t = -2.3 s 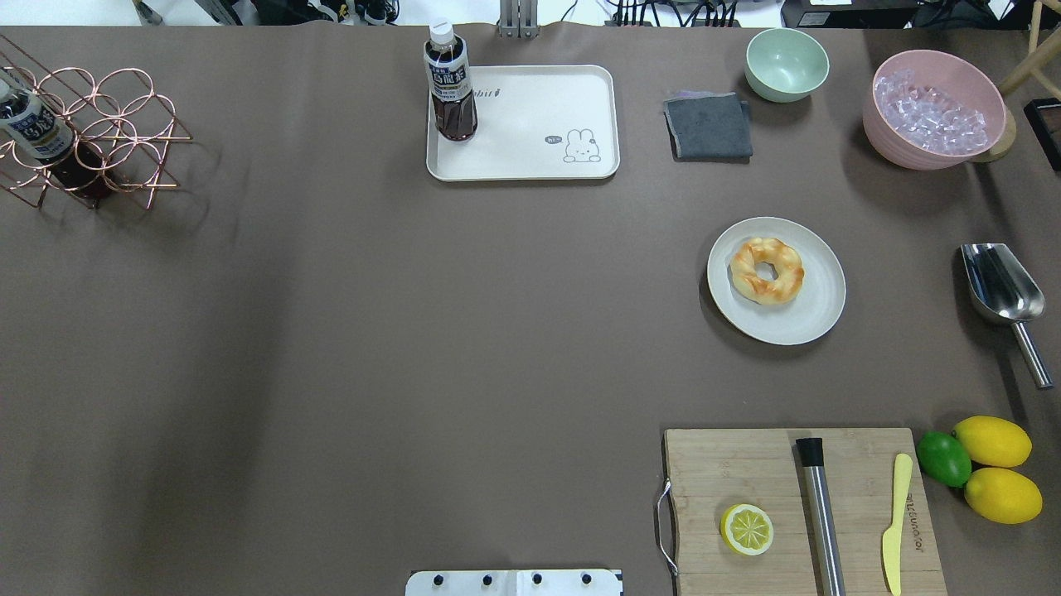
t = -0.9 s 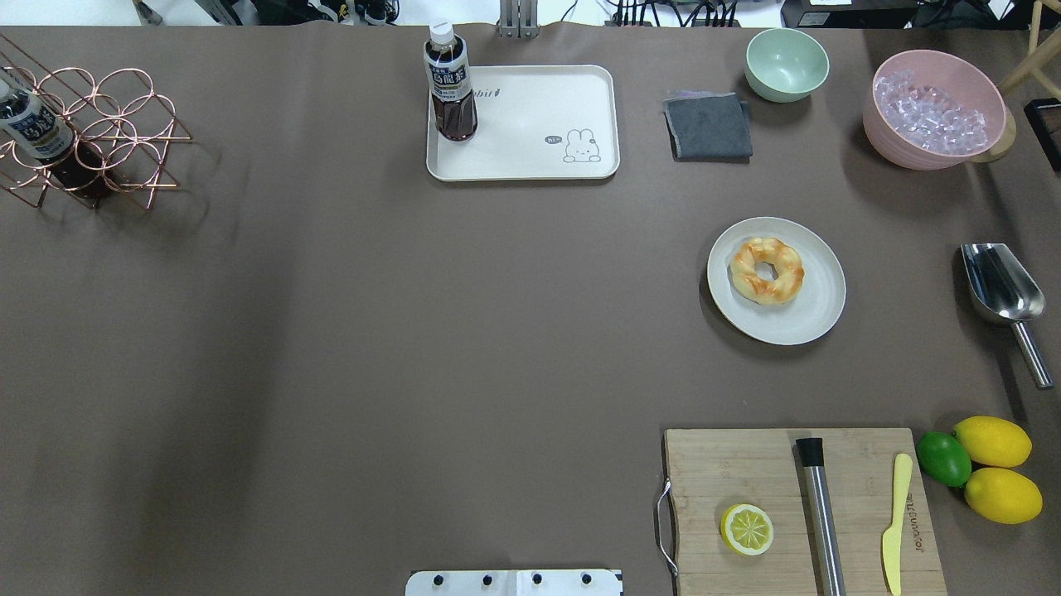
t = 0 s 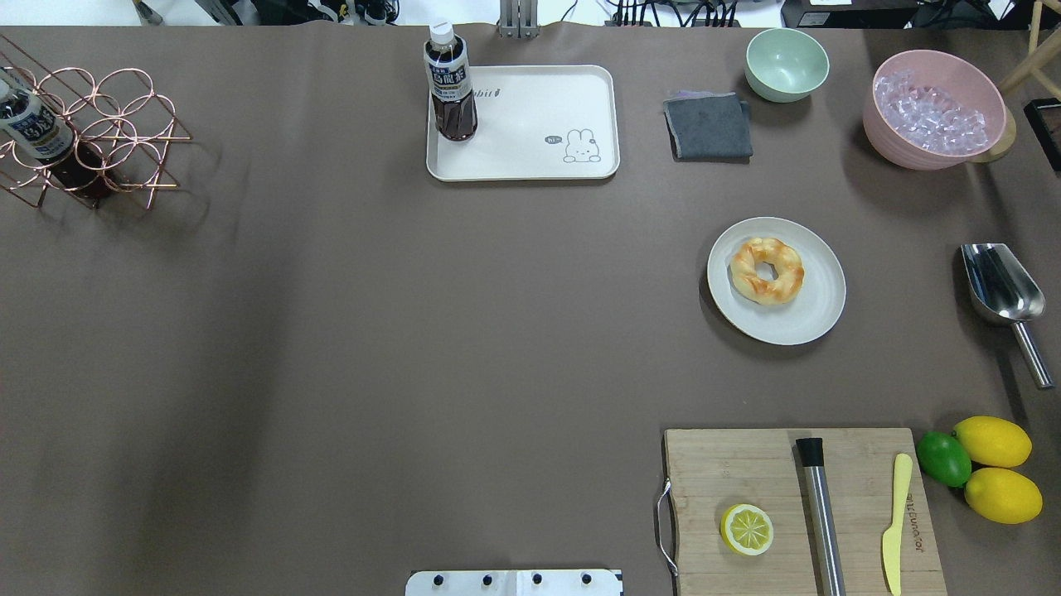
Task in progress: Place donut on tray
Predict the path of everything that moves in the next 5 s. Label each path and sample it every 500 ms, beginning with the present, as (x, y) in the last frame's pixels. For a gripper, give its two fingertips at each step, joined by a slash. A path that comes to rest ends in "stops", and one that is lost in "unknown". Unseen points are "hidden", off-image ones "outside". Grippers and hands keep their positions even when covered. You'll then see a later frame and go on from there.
white round plate: (776, 281) (776, 281) (776, 281) (776, 281) (776, 281) (776, 281) (760, 278) (728, 251) (669, 183) (612, 124) (573, 110)
golden donut: (768, 272) (768, 272) (768, 272) (768, 272) (768, 272) (768, 272) (752, 270) (721, 243) (666, 174) (612, 116) (573, 103)
black robot gripper: outside (1046, 210)/(1034, 238) (953, 223)/(945, 248) (867, 241)/(861, 264) (827, 260)/(821, 281) (821, 282)/(817, 296) (816, 281)/(812, 294) (788, 254)/(786, 267) (724, 185)/(724, 197) (660, 126)/(662, 138) (614, 115)/(616, 126)

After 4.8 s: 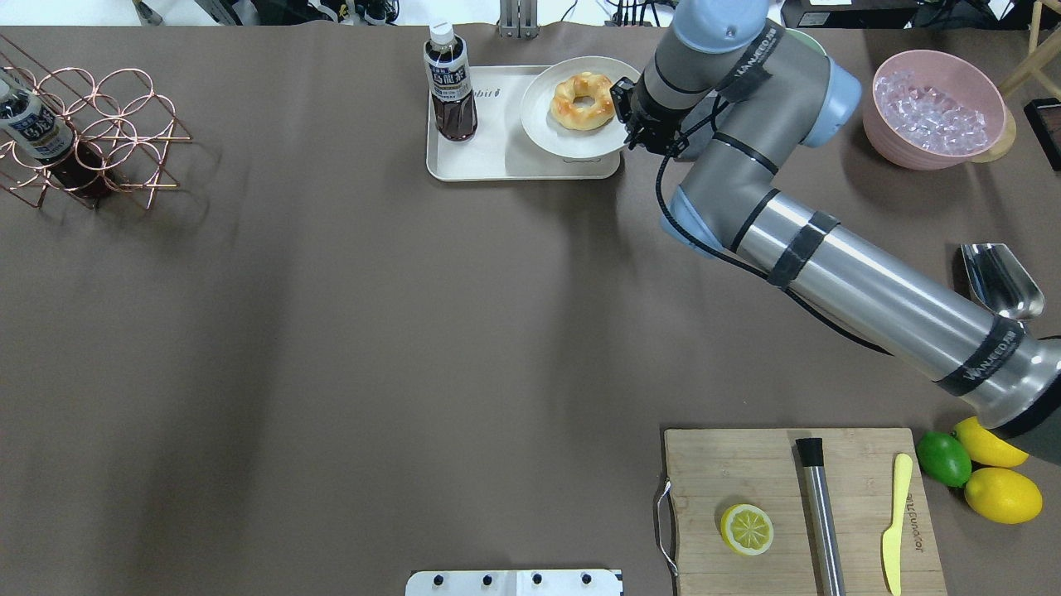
white round plate: (584, 109) (560, 112) (548, 113) stops
golden donut: (584, 101) (561, 105) (551, 107) stops
black robot gripper: (627, 113)/(628, 124) (599, 118)/(601, 129) (589, 103)/(594, 120) (594, 76)/(602, 103) outside outside outside outside outside outside outside

